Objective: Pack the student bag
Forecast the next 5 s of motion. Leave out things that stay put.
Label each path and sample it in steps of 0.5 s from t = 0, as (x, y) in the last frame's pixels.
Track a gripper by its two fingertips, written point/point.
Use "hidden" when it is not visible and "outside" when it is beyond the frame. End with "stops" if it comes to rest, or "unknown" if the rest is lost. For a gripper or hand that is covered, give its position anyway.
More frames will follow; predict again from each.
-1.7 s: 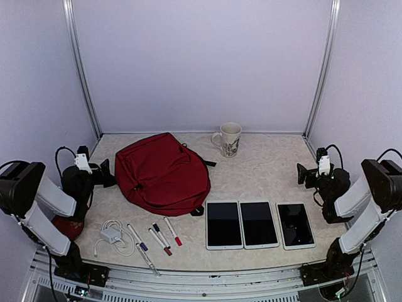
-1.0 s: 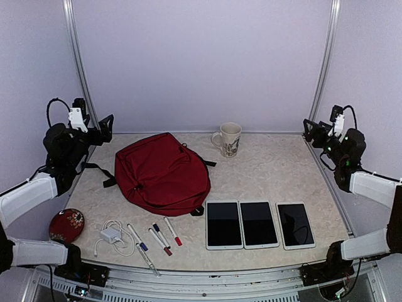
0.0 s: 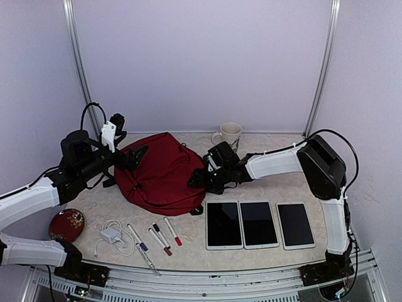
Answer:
red backpack: (162, 174) (170, 158) (186, 142) (201, 141) (205, 163) (195, 181) (201, 195) (202, 168) (201, 138) (200, 143) (180, 147)
robot's left gripper: (127, 133)/(147, 147) (134, 138)/(152, 155) (125, 88)/(146, 112) (151, 116)/(167, 149) (174, 123)/(189, 152) (171, 101)/(182, 130) (194, 120)/(195, 154) (177, 111)/(185, 141) (159, 119)/(171, 143) (187, 149)/(193, 161) (178, 146)/(178, 146)
robot's right gripper: (187, 186)/(203, 191) (190, 169)/(191, 169) (202, 95)/(203, 95) (226, 91)/(226, 90) (212, 123)/(212, 123) (192, 152)/(192, 151) (195, 162)/(195, 160) (202, 138)/(202, 137) (217, 83)/(218, 82) (200, 101)/(200, 100) (185, 100)/(198, 83)

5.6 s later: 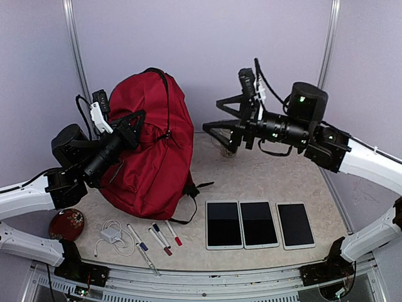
red backpack: (149, 148) (153, 145) (180, 149) (202, 153) (204, 174) (203, 182) (201, 183) (200, 187) (189, 186) (181, 186) (188, 187)
robot's left gripper: (143, 111)/(143, 111) (139, 112)/(139, 112) (123, 115)/(136, 112) (121, 94)/(138, 102) (186, 129)/(194, 144) (183, 132)/(192, 156) (187, 132)/(191, 141) (177, 120)/(177, 120) (126, 95)/(126, 95) (139, 101)/(139, 101) (149, 90)/(149, 90)
robot's right gripper: (203, 127)/(216, 105) (174, 161)/(186, 145) (185, 146)/(185, 145) (203, 117)/(203, 117) (198, 152)/(198, 151) (196, 158)/(197, 157) (194, 157)/(194, 156) (195, 159)/(195, 159) (197, 162)/(196, 162) (197, 149)/(205, 123) (159, 99)/(181, 80)

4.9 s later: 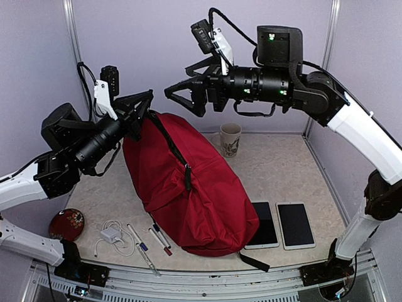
red backpack: (188, 187) (189, 187) (193, 186) (199, 173) (194, 157) (176, 160) (172, 160) (173, 162) (183, 160) (194, 160) (207, 153)
robot's left gripper: (151, 94)/(151, 94) (151, 89)/(151, 89) (153, 92)/(154, 92) (119, 95)/(119, 95) (110, 102)/(110, 102) (136, 79)/(136, 79) (144, 78)/(144, 78) (140, 85)/(140, 85) (115, 118)/(115, 118) (112, 131)/(112, 131) (90, 102)/(111, 96)
robot's right gripper: (167, 92)/(188, 72) (157, 121)/(176, 106) (174, 124)/(180, 119) (205, 106)/(205, 106) (220, 101)/(222, 99) (207, 131)/(215, 119) (185, 126)/(196, 108) (190, 113)/(190, 113) (215, 99)/(215, 99) (214, 97)/(214, 97) (216, 76)/(216, 76)

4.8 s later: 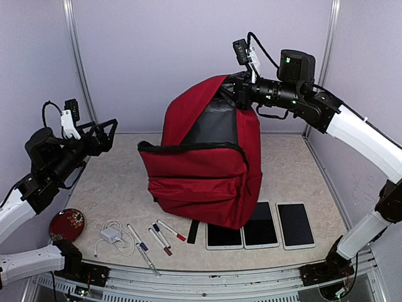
red backpack: (206, 159) (209, 146) (193, 141) (192, 141) (192, 142) (178, 142) (118, 140) (140, 162) (148, 169) (155, 172) (162, 176)
robot's left gripper: (95, 123)/(115, 121) (115, 106)/(134, 102) (111, 154)/(131, 146) (133, 180)/(147, 179) (142, 189)/(154, 187) (128, 115)/(129, 115) (116, 73)/(116, 73) (138, 111)/(138, 111) (149, 119)/(149, 119) (153, 123)/(153, 123) (163, 125)/(163, 125)
robot's right gripper: (215, 83)/(215, 83) (202, 69)/(202, 69) (189, 67)/(189, 67) (186, 70)/(186, 69) (186, 69)/(186, 69) (184, 66)/(185, 66) (159, 106)/(164, 106) (170, 164)/(192, 157) (182, 141)/(202, 130) (197, 157)/(198, 157) (208, 166)/(218, 164)

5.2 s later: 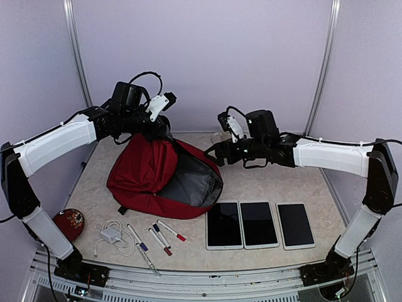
red backpack: (164, 178) (165, 181) (167, 180) (169, 178) (172, 176) (174, 176) (174, 177) (173, 179) (169, 181) stops
robot's left gripper: (165, 125)/(165, 125) (172, 131)/(172, 131) (160, 117)/(178, 133) (147, 142)/(169, 164) (151, 156)/(171, 173) (157, 160)/(158, 161) (152, 161)/(152, 161) (150, 168)/(151, 168) (151, 160)/(175, 178) (188, 218)/(198, 237) (192, 234)/(199, 251)
robot's right gripper: (204, 154)/(220, 148) (175, 158)/(184, 147) (171, 153)/(171, 153) (169, 144)/(169, 144) (165, 142)/(165, 142) (173, 140)/(181, 141) (241, 205)/(265, 203) (257, 232)/(282, 228) (239, 229)/(254, 227) (231, 235)/(242, 233) (241, 231)/(255, 228)

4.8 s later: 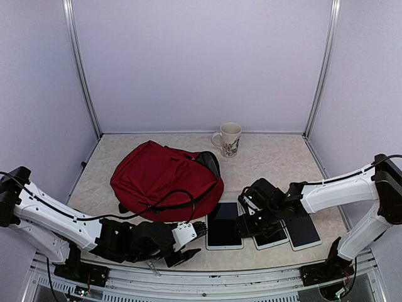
large white tablet: (224, 225) (224, 225) (223, 225) (223, 227) (224, 227) (234, 227) (241, 226) (252, 229) (257, 230) (255, 228) (252, 224)
large white tablet: (264, 224) (269, 223) (272, 222) stops
robot's left gripper: (192, 233)/(199, 250) (192, 242)/(196, 253) (201, 236)/(206, 247) (204, 235)/(208, 246) (204, 235)/(209, 246) (218, 235)/(222, 247) (234, 236)/(237, 248) (237, 235)/(240, 248) (234, 227)/(238, 239) (231, 222)/(235, 233) (231, 220)/(235, 231)
robot's right gripper: (235, 233)/(248, 231) (237, 230)/(252, 228) (228, 227)/(241, 228) (227, 221)/(237, 225) (229, 220)/(239, 224) (241, 222)/(251, 227) (246, 212)/(255, 218) (260, 226)/(270, 230) (259, 230)/(274, 234) (258, 231)/(267, 235) (255, 230)/(257, 232)

